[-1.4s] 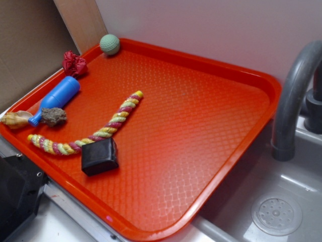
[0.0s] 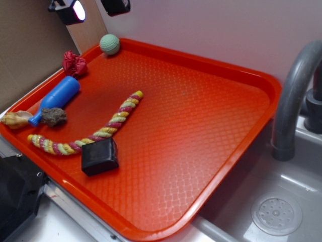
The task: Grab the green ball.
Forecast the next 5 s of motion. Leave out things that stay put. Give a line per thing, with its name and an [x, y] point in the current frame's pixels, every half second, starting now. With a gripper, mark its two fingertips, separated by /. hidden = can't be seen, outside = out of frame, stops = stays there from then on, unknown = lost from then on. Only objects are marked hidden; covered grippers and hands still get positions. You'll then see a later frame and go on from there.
robot's right gripper: [81, 17]/[115, 9] [77, 22]/[109, 15] [73, 31]/[104, 26] [72, 38]/[99, 35] [85, 53]/[112, 53] [93, 49]/[119, 47] [95, 53]/[122, 53] [98, 50]/[125, 51] [104, 49]/[122, 50] [107, 49]/[118, 49] [108, 50]/[117, 51]

